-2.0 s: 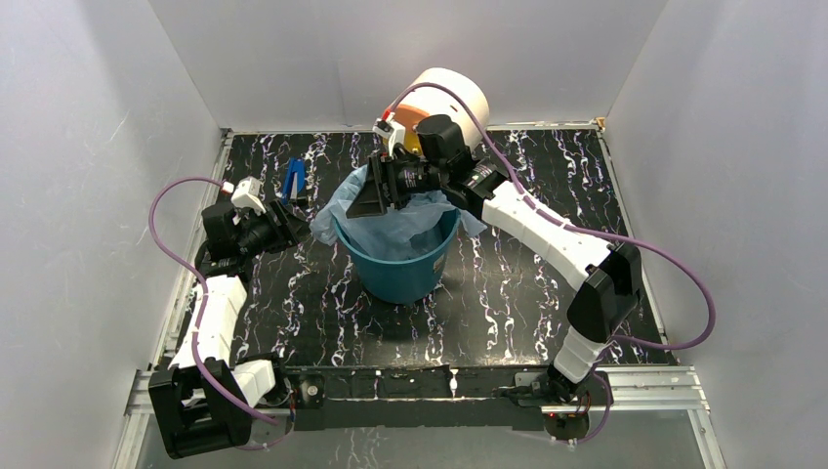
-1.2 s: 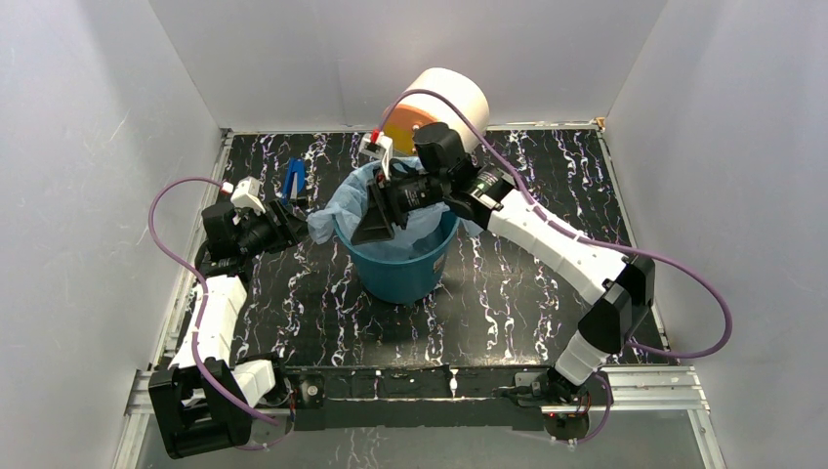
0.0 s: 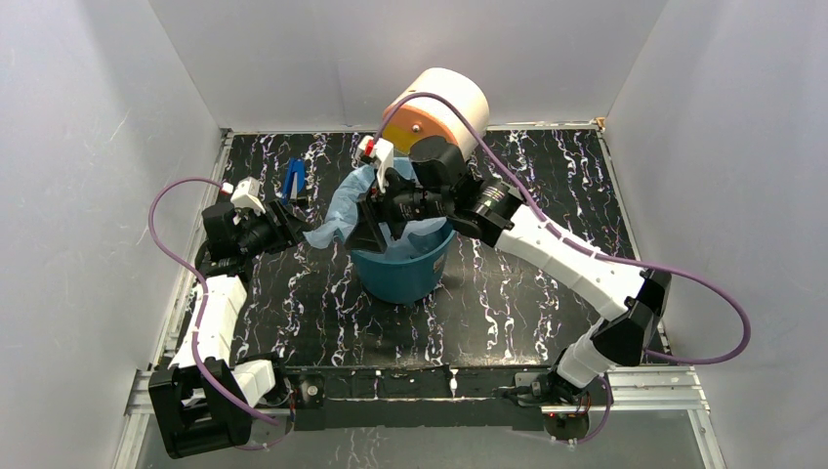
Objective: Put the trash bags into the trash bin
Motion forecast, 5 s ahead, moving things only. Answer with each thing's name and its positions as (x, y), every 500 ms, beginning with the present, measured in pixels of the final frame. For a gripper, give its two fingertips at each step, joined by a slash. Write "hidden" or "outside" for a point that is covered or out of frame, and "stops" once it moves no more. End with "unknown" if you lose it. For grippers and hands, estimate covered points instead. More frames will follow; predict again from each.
light blue trash bag: (379, 206) (376, 211) (374, 215) (375, 216) (376, 217) (378, 217) (381, 217) (384, 217) (390, 215) stops
robot's left gripper: (295, 230)/(311, 225) (295, 230)/(311, 225) (295, 230)/(311, 225) (289, 233)/(308, 226) (253, 242)/(279, 228) (275, 223)/(298, 211) (301, 246)/(319, 236) (311, 252)/(327, 243) (312, 260)/(327, 248) stops
robot's right gripper: (344, 244)/(356, 223) (344, 248)/(345, 246) (350, 280)/(353, 272) (347, 289)/(351, 273) (354, 294)/(359, 275) (357, 296)/(363, 276) (357, 298)/(364, 278) (354, 297)/(361, 276) (373, 246)/(392, 218) (482, 188)/(505, 190) (474, 207)/(491, 207)

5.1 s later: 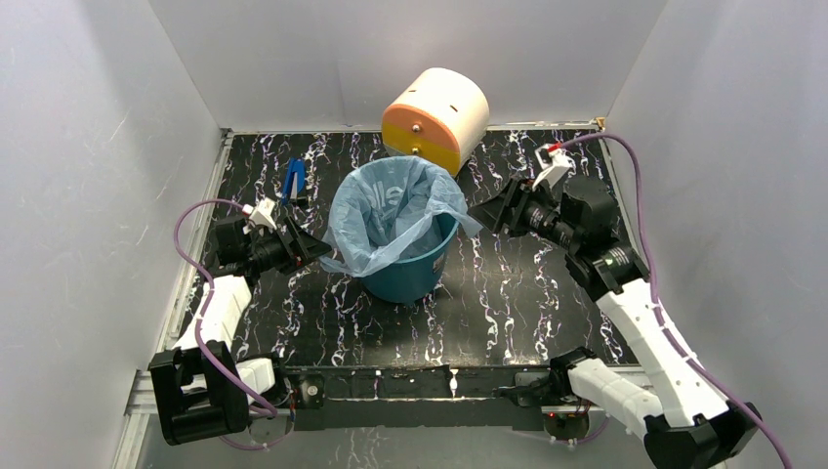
robot's right gripper: (469, 208)/(486, 207) (468, 218)/(483, 204) (452, 221)/(461, 203) (443, 222)/(447, 211) (452, 222)/(452, 222) (459, 247)/(459, 247) (454, 246)/(454, 246) (472, 215)/(502, 205) (496, 209)/(530, 215) (462, 220)/(481, 231) (451, 257)/(469, 270)

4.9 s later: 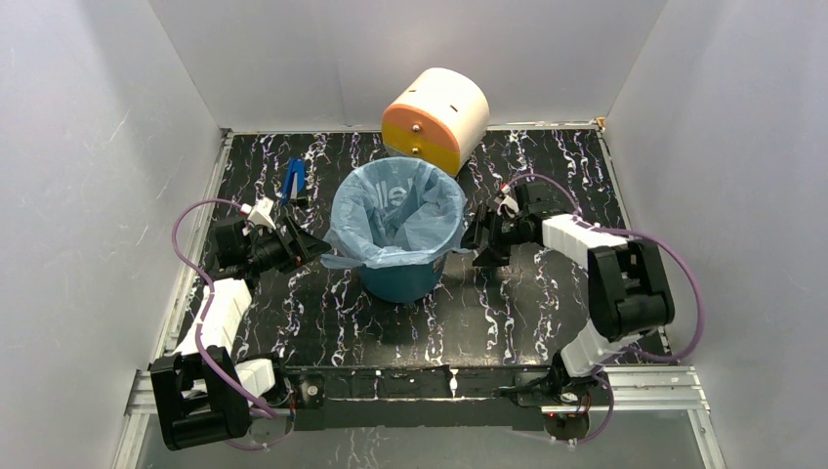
robot's right gripper: (454, 250)/(472, 262) (456, 251)/(482, 263) (472, 210)/(491, 207) (389, 300)/(399, 270) (396, 277)/(408, 246) (376, 273)/(378, 259) (377, 269)/(377, 269) (384, 283)/(384, 283) (393, 311)/(395, 298) (382, 314)/(383, 294) (360, 294)/(363, 272)

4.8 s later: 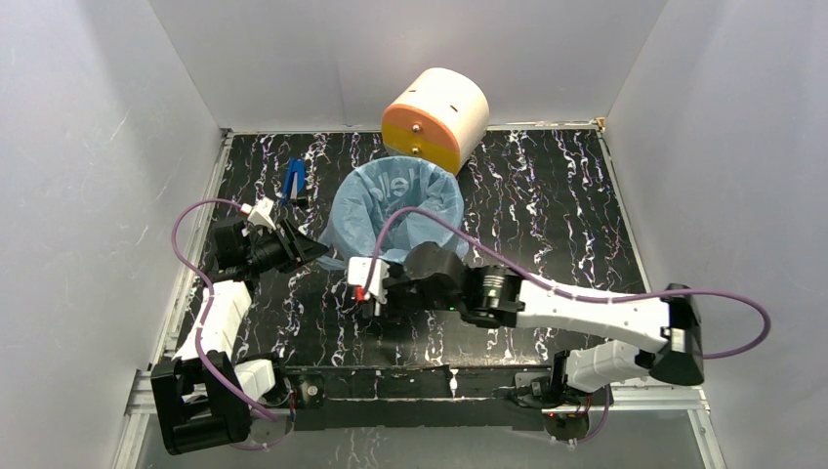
robot's left gripper: (318, 253)/(326, 247) (319, 253)/(325, 249) (319, 253)/(325, 249) (318, 253)/(325, 249) (318, 254)/(326, 249) (318, 255)/(326, 249) (316, 256)/(328, 249) (317, 257)/(331, 248) (332, 254)/(344, 246) (331, 247)/(342, 238) (335, 238)/(346, 228)
robot's right gripper: (361, 305)/(363, 281) (381, 307)/(383, 288) (407, 262)/(425, 237) (441, 249)/(461, 239) (422, 259)/(442, 250) (447, 265)/(469, 258) (473, 222)/(500, 225) (465, 220)/(479, 233) (447, 235)/(457, 244) (462, 258)/(473, 265) (452, 224)/(461, 233)

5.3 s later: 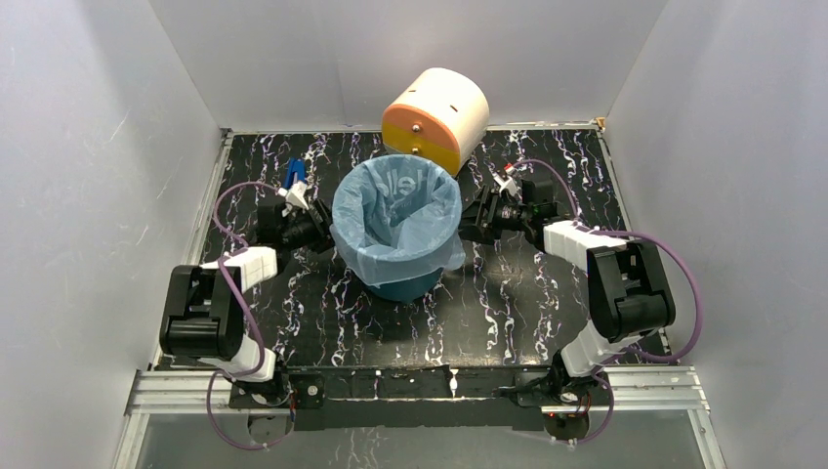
light blue trash bag: (397, 220) (403, 244) (409, 249) (410, 255) (415, 265) (418, 271) (418, 271) (417, 270) (415, 268) (412, 266) (412, 256)
teal trash bin: (399, 229) (405, 253) (410, 258) (412, 262) (417, 270) (419, 275) (419, 275) (419, 274) (416, 272) (413, 271) (413, 262)
robot's left gripper: (347, 237)/(358, 229) (354, 255)/(367, 247) (350, 270)/(363, 262) (353, 280)/(366, 272) (348, 280)/(363, 270) (340, 277)/(361, 267) (340, 280)/(362, 270) (343, 280)/(364, 269) (344, 278)/(365, 267) (344, 279)/(365, 268) (347, 271)/(367, 258)
robot's right gripper: (447, 224)/(456, 234) (458, 240)/(472, 252) (465, 265)/(482, 277) (460, 256)/(473, 273) (469, 237)/(486, 253) (493, 243)/(517, 256) (485, 295)/(504, 298) (476, 327)/(488, 320) (471, 324)/(482, 314) (450, 336)/(461, 320) (441, 307)/(461, 296)

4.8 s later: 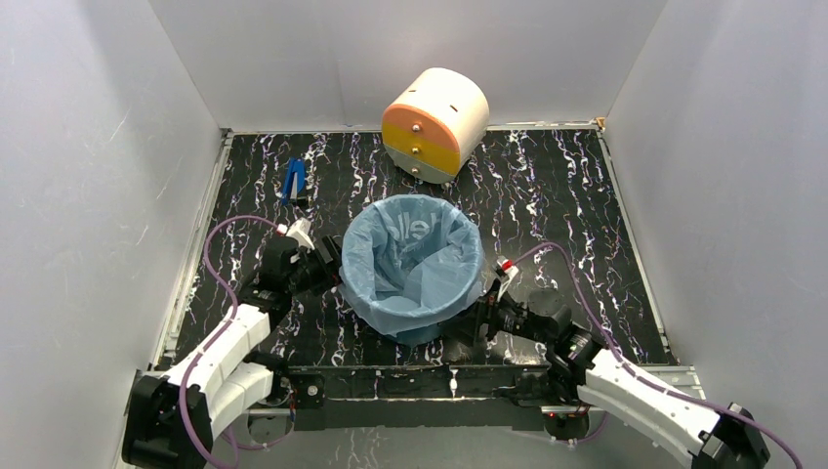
light blue trash bag: (410, 264) (414, 246) (418, 228) (420, 222) (422, 224) (422, 224) (422, 224) (421, 224) (420, 223) (420, 224) (420, 232)
teal trash bin: (411, 269) (415, 254) (419, 238) (421, 232) (422, 233) stops
robot's right gripper: (442, 326)/(457, 311) (444, 284)/(468, 277) (473, 272)/(503, 267) (444, 209)/(480, 193) (405, 220)/(435, 204) (404, 227)/(425, 216) (404, 244)/(418, 236) (418, 272)/(431, 263) (417, 244)/(436, 234) (392, 252)/(411, 240) (398, 272)/(427, 255)

